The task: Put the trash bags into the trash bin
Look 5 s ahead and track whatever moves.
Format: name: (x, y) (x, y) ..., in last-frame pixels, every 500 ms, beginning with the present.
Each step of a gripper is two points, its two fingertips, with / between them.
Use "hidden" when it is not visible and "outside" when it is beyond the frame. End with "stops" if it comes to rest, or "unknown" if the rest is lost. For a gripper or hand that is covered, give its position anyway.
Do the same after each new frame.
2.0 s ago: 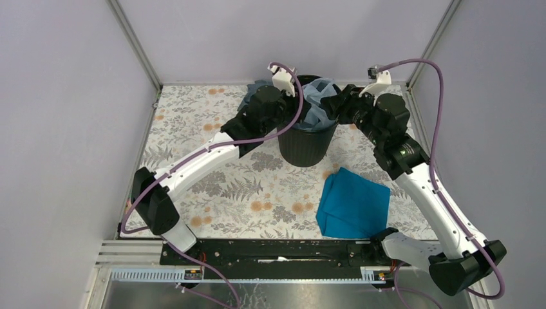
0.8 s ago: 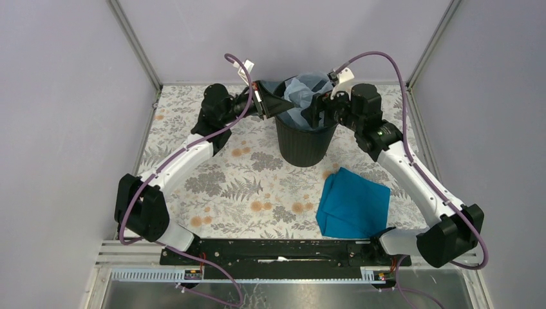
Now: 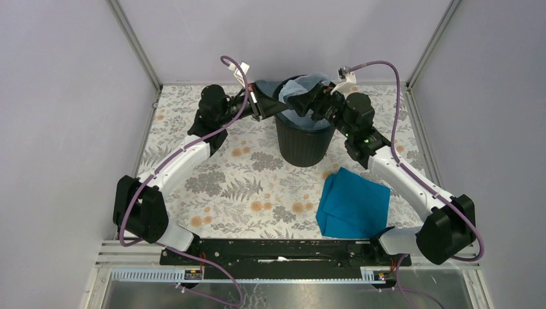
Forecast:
robot's left gripper: (288, 105)/(288, 105) (283, 103)/(283, 103) (270, 100)/(270, 100) (260, 106)/(260, 106) (241, 103)/(241, 103) (236, 103)/(236, 103) (241, 99)/(241, 99) (242, 102)/(244, 101) (257, 110)/(264, 107) (243, 100)/(243, 99) (243, 85)/(243, 85)
robot's right gripper: (289, 98)/(303, 98) (286, 96)/(294, 97) (307, 99)/(307, 99) (362, 112)/(362, 112) (364, 106)/(364, 106) (366, 101)/(375, 102) (350, 112)/(372, 125) (334, 113)/(335, 114) (333, 104)/(333, 104) (349, 119)/(349, 119) (342, 116)/(342, 116)

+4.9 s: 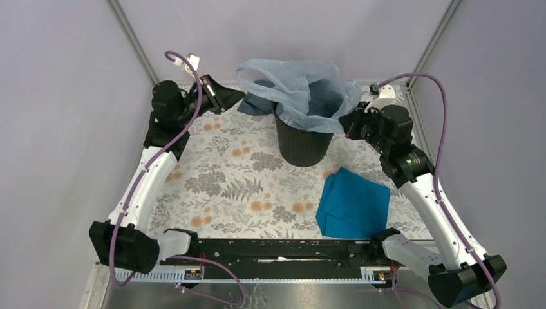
light blue trash bag: (301, 95) (301, 95) (300, 96) (299, 93) (302, 97) (303, 105) (300, 110) (299, 113) (301, 110) (305, 110) (309, 111)
robot's left gripper: (244, 92)/(244, 92) (233, 90)/(247, 90) (253, 93)/(257, 99) (277, 89)/(279, 95) (264, 77)/(264, 77) (257, 116)/(257, 116) (247, 125)/(247, 125) (246, 127)/(246, 127) (244, 129)/(260, 127) (224, 117)/(247, 125) (268, 108)/(290, 123)
robot's right gripper: (341, 118)/(341, 118) (342, 118)/(342, 118) (340, 115)/(340, 115) (339, 113)/(339, 113) (344, 125)/(347, 125) (351, 136)/(352, 136) (356, 136)/(356, 136) (358, 133)/(361, 134) (350, 136)/(366, 137) (352, 125)/(378, 122) (353, 106)/(369, 103)

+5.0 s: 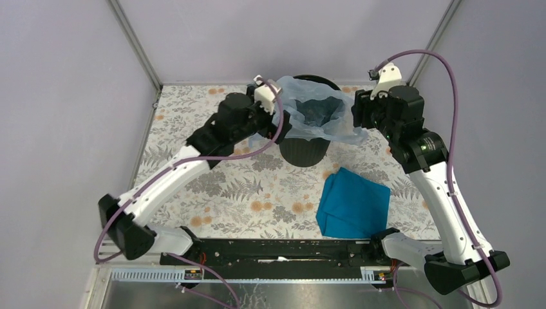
robot's left gripper: (269, 108)/(291, 124) (258, 94)/(278, 102) (253, 86)/(279, 96) (265, 77)/(288, 93) (270, 75)/(283, 82) (274, 70)/(279, 72) (271, 83)/(272, 83) (277, 91)/(278, 90) (265, 113)/(274, 111) (220, 87)/(241, 81) (239, 115)/(250, 103)
robot's right gripper: (352, 108)/(369, 104) (348, 93)/(355, 92) (347, 91)/(348, 91) (346, 91)/(347, 91) (349, 88)/(349, 88) (343, 80)/(343, 80) (339, 87)/(339, 87) (337, 93)/(337, 93) (339, 105)/(348, 109) (356, 94)/(378, 103) (354, 119)/(374, 128)

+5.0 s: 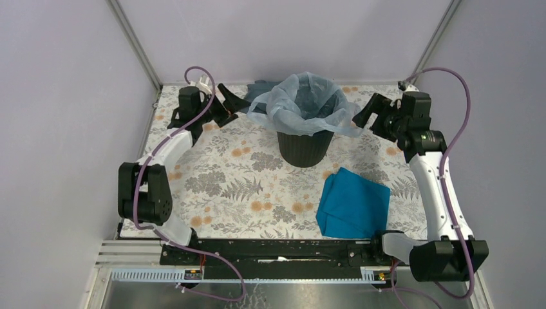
robot's left gripper: (239, 115)/(250, 103) (263, 123)/(263, 122) (267, 154)/(267, 154) (275, 160)/(275, 160) (270, 155)/(270, 155) (267, 156)/(268, 155) stops
robot's right gripper: (354, 118)/(375, 127) (352, 134)/(355, 135) (344, 147)/(344, 147) (336, 151)/(336, 151) (356, 121)/(375, 132) (298, 102)/(312, 100) (285, 135)/(293, 135) (295, 125)/(317, 123) (297, 100)/(313, 98) (291, 112)/(309, 109) (295, 119)/(317, 115)

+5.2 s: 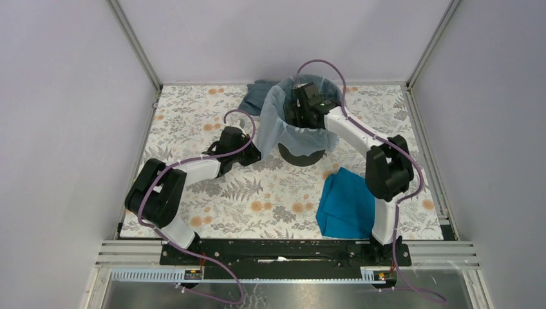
light blue trash bag: (300, 115) (301, 116) (303, 117) (304, 118) (304, 117) (305, 117) (319, 109) (364, 87) (377, 81) stops
black trash bin: (306, 120) (306, 121) (306, 122) (306, 123) (306, 123) (306, 123) (319, 116) (362, 93) (376, 88) stops
robot's left gripper: (264, 157)/(264, 157) (264, 156)/(265, 156) (253, 156)/(264, 152) (237, 154)/(254, 149) (204, 131)/(228, 127) (163, 135)/(188, 127) (167, 134)/(192, 127) (169, 134)/(195, 127) (170, 131)/(196, 126) (160, 123)/(188, 117) (140, 100)/(171, 98)
robot's right gripper: (291, 132)/(312, 127) (288, 138)/(308, 135) (293, 123)/(316, 120) (291, 121)/(315, 115) (264, 145)/(288, 130) (246, 180)/(263, 164) (276, 162)/(292, 148) (316, 136)/(335, 127) (318, 133)/(339, 127) (306, 130)/(328, 122) (360, 116)/(390, 109)

